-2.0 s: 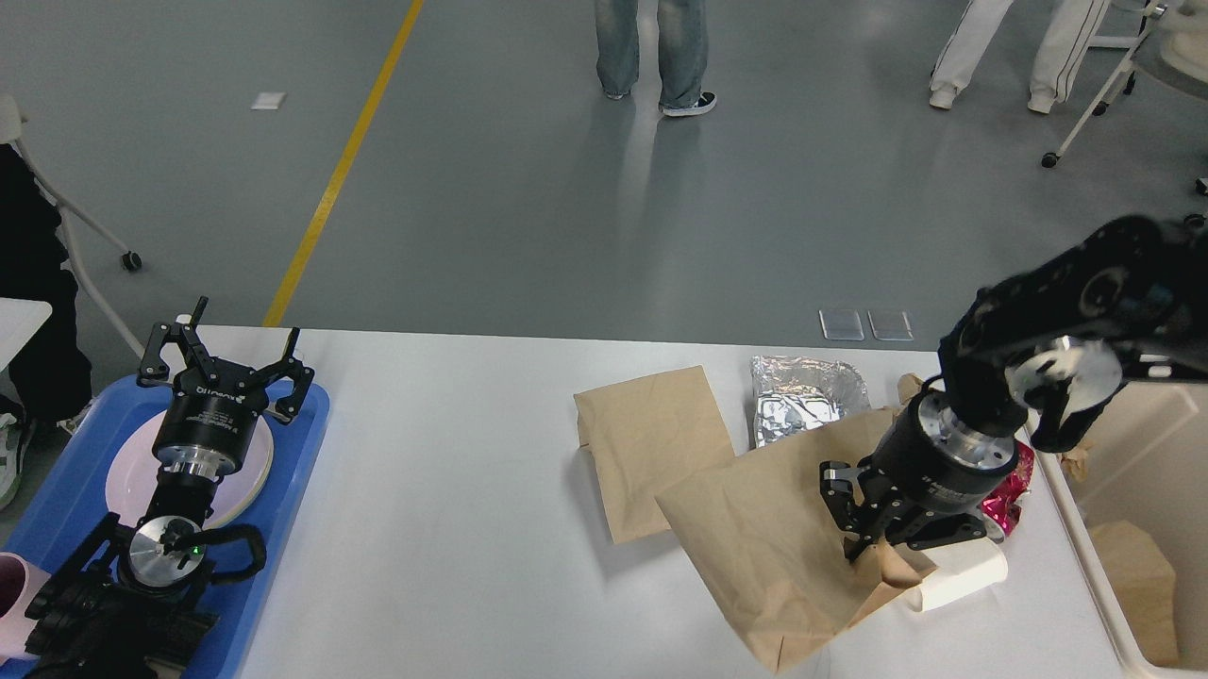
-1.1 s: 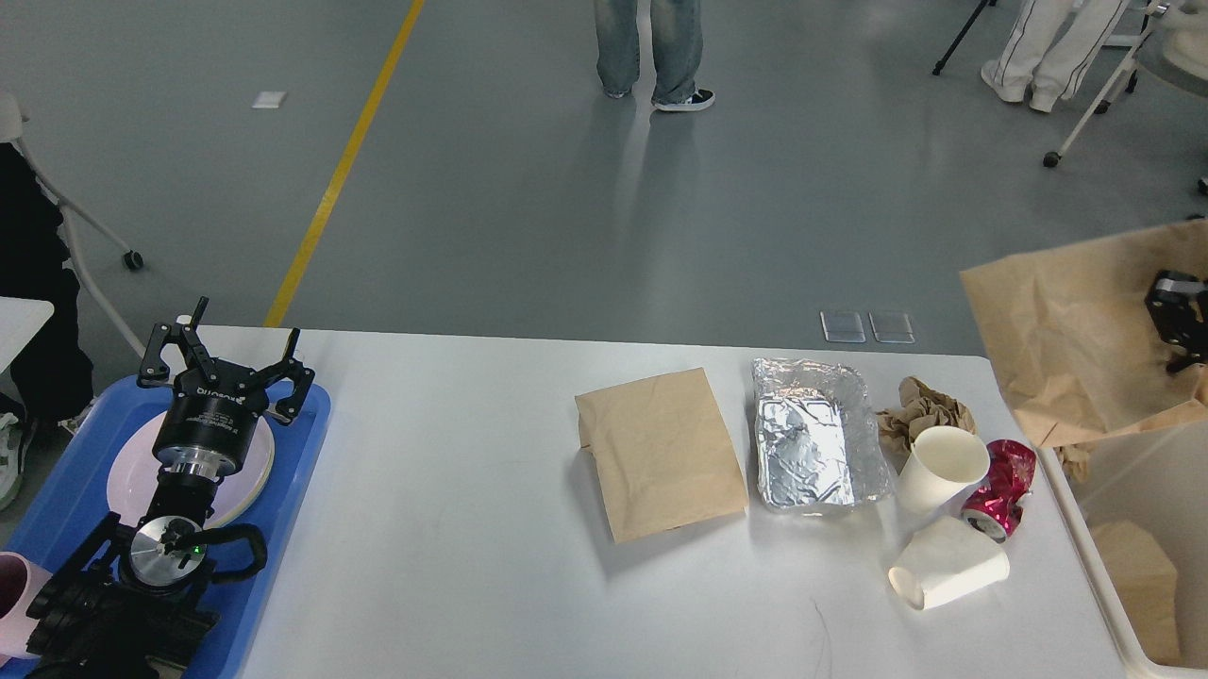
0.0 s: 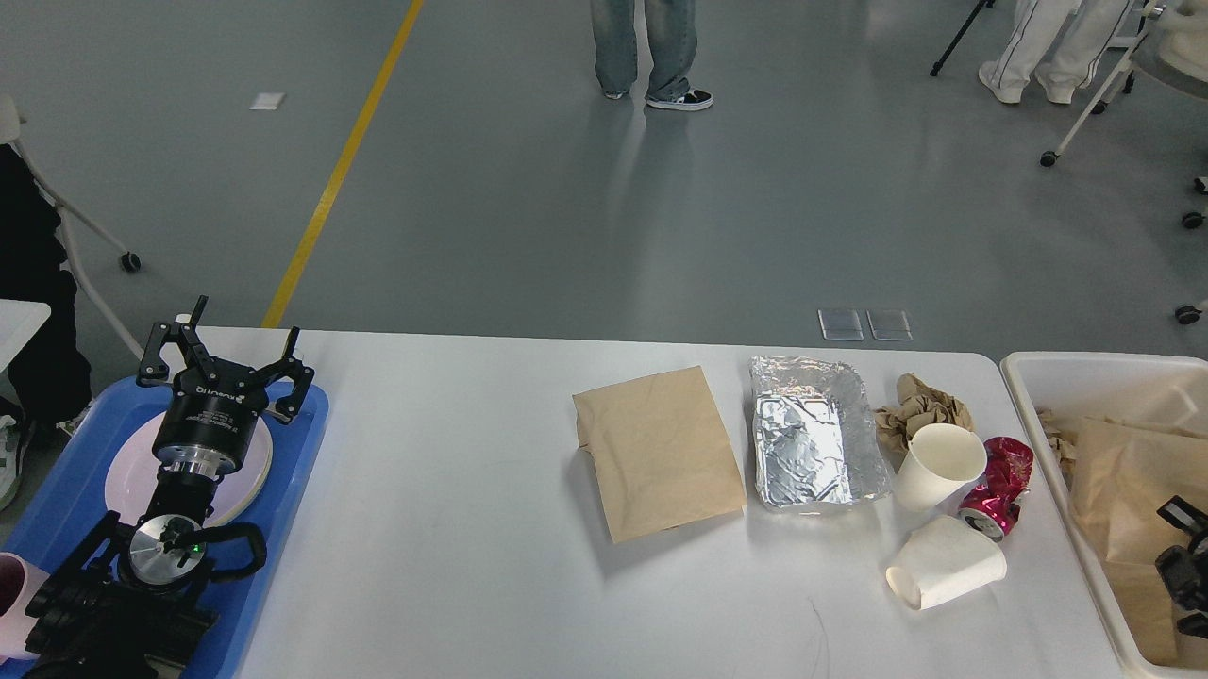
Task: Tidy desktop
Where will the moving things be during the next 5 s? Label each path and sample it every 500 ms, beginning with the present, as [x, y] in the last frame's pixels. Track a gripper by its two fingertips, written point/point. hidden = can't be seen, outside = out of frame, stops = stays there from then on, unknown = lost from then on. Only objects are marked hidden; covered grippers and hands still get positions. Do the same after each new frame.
robot's right gripper: outside [1167, 590]/[1167, 590] [1126, 560]/[1202, 618] [1135, 548]/outside [1197, 510]/outside [1057, 382]/[1157, 411] [972, 341]/[1099, 347] [899, 396]/[1028, 397] [680, 452]/[767, 453] [596, 519]/[670, 509] [591, 518]/[661, 527]

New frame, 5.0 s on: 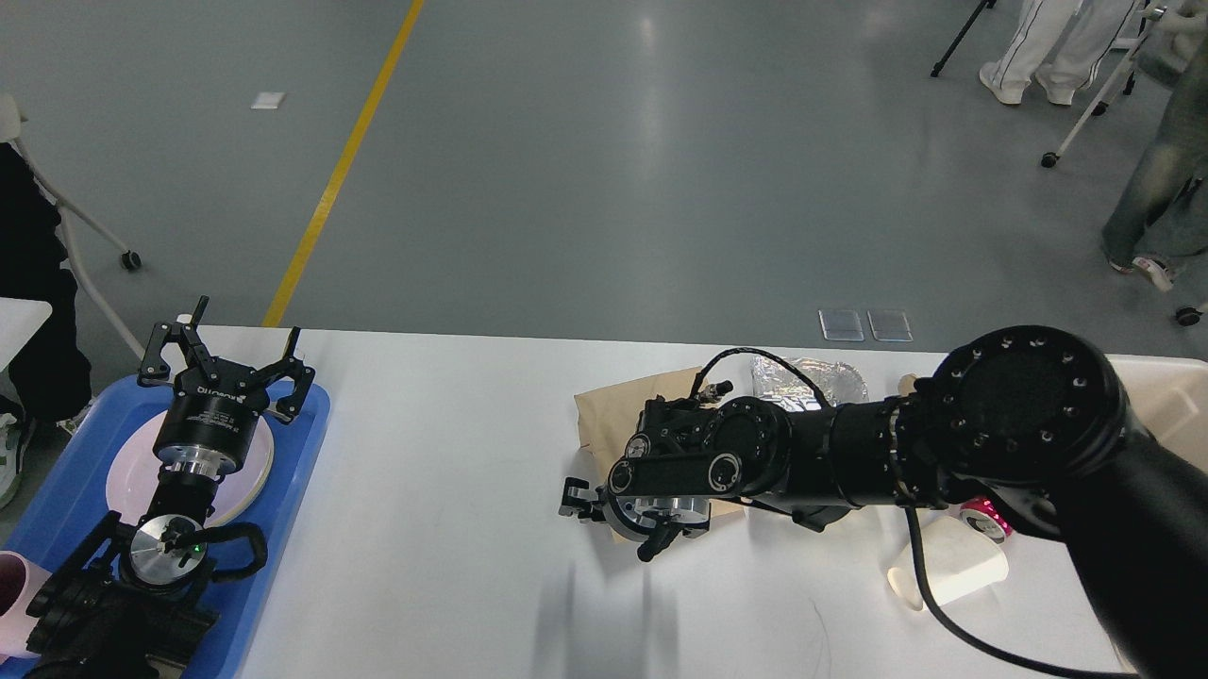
small brown paper bag: [659, 453] [659, 453] [664, 450] [684, 439] [684, 443] [675, 454] [671, 474] [664, 502] [643, 544] [678, 477] [678, 477]
robot's right gripper: [588, 520]/[657, 533] [587, 500]/[645, 552] [614, 479]/[645, 547] [662, 388]/[699, 452] [661, 385]/[695, 441] [664, 437]/[693, 485] [667, 494]/[674, 506] [662, 515]/[662, 515] [638, 566]/[638, 566] [670, 410]/[737, 456] [714, 316]/[816, 318]

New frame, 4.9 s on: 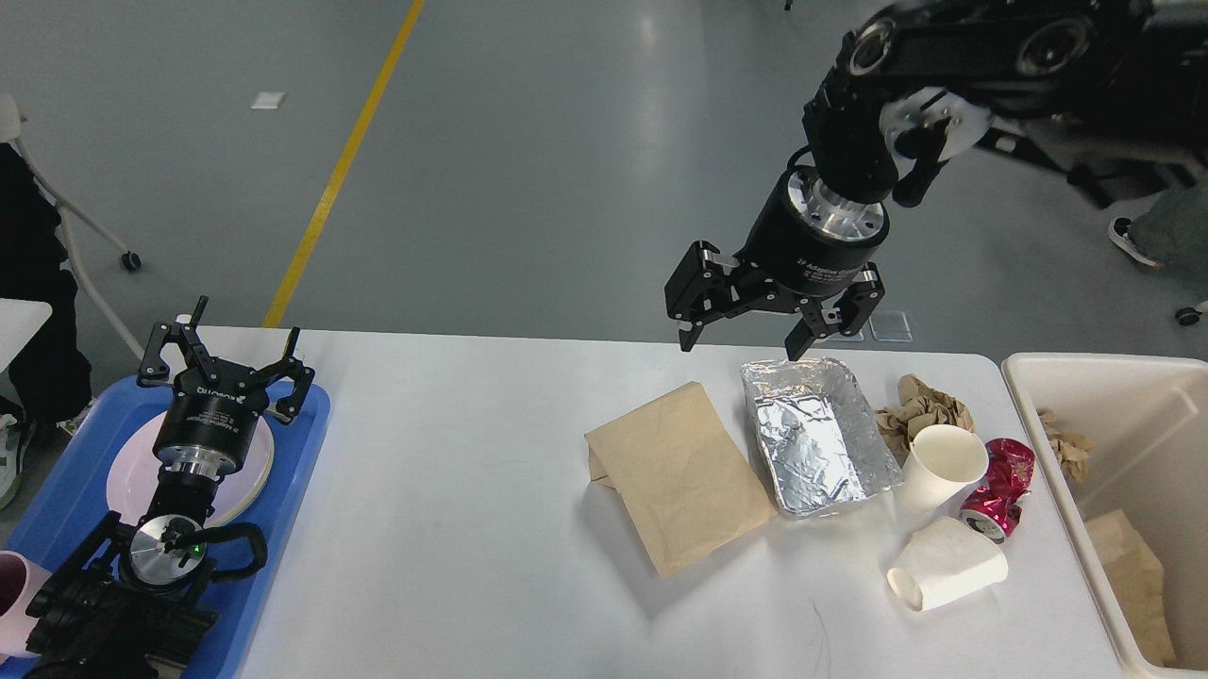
small brown paper bag: [678, 477] [678, 477] [678, 477] [678, 477] [678, 477] [688, 483] [673, 481] [654, 415] [841, 263] [1120, 245] [1153, 368]
robot's right gripper: [690, 348]/[787, 355] [744, 279]/[855, 273] [576, 437]/[653, 421] [561, 527]/[621, 509] [621, 513]/[674, 501] [663, 542]/[663, 542] [640, 540]/[640, 540] [676, 474]/[676, 474] [869, 303]/[869, 303] [1148, 281]/[1148, 281] outside

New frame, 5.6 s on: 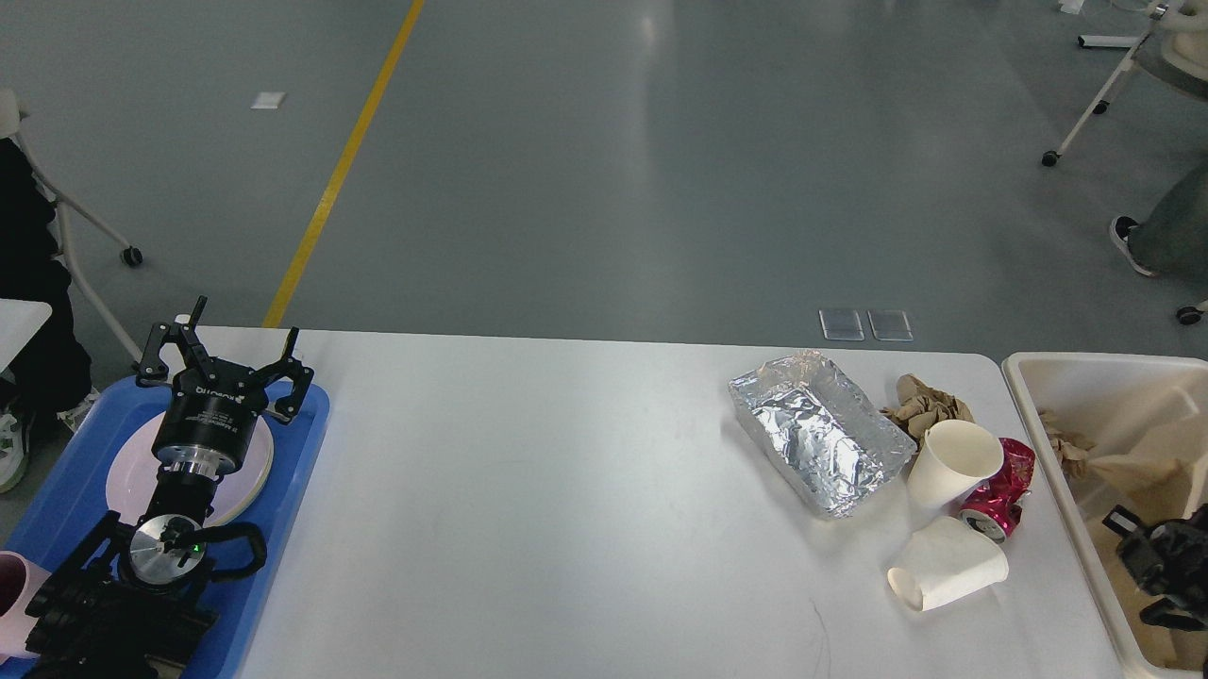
small brown paper bag: [1155, 528] [1155, 554] [1157, 575] stops
aluminium foil tray: [821, 432] [821, 432] [821, 432] [821, 432] [821, 432] [821, 432] [821, 432] [821, 432] [824, 432] [852, 432] [880, 431]
crumpled brown paper: [923, 417] [923, 417] [923, 417] [923, 417] [923, 417] [923, 417] hidden hidden [924, 417] [952, 422] [982, 428]
robot's right gripper: [1141, 574]/[1141, 574] [1118, 553]/[1198, 606] [1185, 466]/outside [1016, 331]/[1121, 347] [873, 397]/[987, 391] [836, 377]/[938, 380] [727, 428]/[797, 431] [738, 448]/[800, 431] [789, 467]/[789, 467] [791, 446]/[791, 446] [833, 442]/[833, 442]

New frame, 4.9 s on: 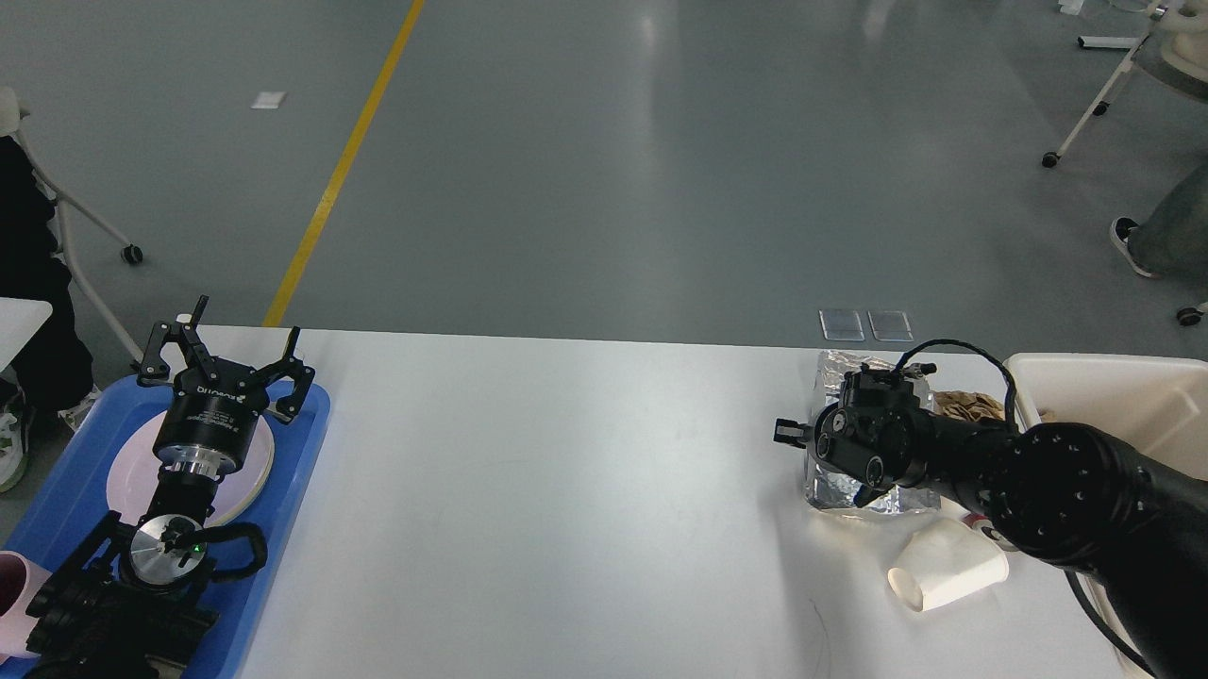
aluminium foil tray: [872, 432] [909, 403] [949, 363] [1058, 312] [1187, 338] hidden [1185, 585] [1182, 597] stops
crushed red can: [1008, 500] [1034, 519] [1062, 537] stops
crumpled brown paper: [972, 426] [1003, 432] [1032, 437] stops
robot's right gripper: [816, 443]/[816, 443] [869, 445]/[869, 445] [888, 358]/[888, 358] [962, 294]/[962, 294] [1107, 308]/[1107, 308] outside [1185, 512]/[1185, 512] [1153, 513]/outside [1161, 447]/outside [1110, 331]/outside [988, 324]/[1107, 321]

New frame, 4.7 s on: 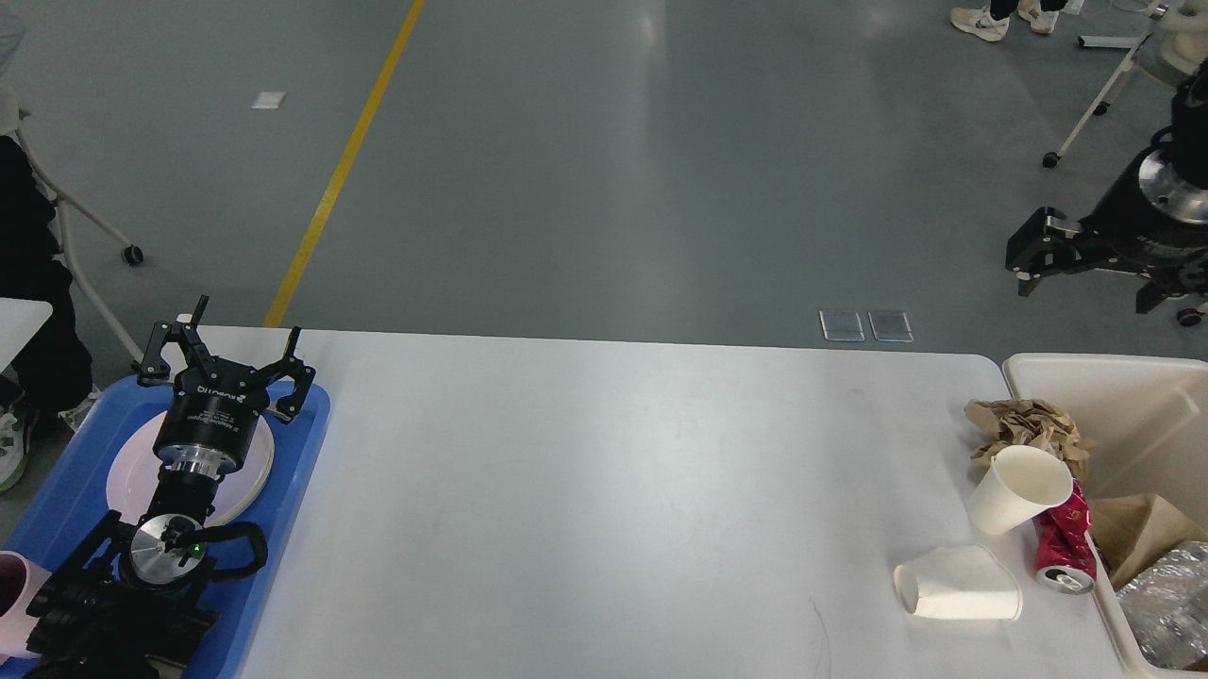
white paper cup: [1017, 488] [1017, 488] [1017, 488] [1017, 488] [1016, 490] [1011, 488] [1003, 478] [998, 451] [1039, 425] [1066, 411] hidden
robot's right gripper: [1039, 291]/[1147, 307] [989, 348]/[1110, 346] [978, 389]/[1091, 393] [1024, 440]/[1114, 479] [1031, 476]/[1117, 519] [1031, 514]/[1031, 514] [1030, 505]/[1030, 505] [1020, 474]/[1020, 474] [1055, 455]/[1055, 455] outside outside

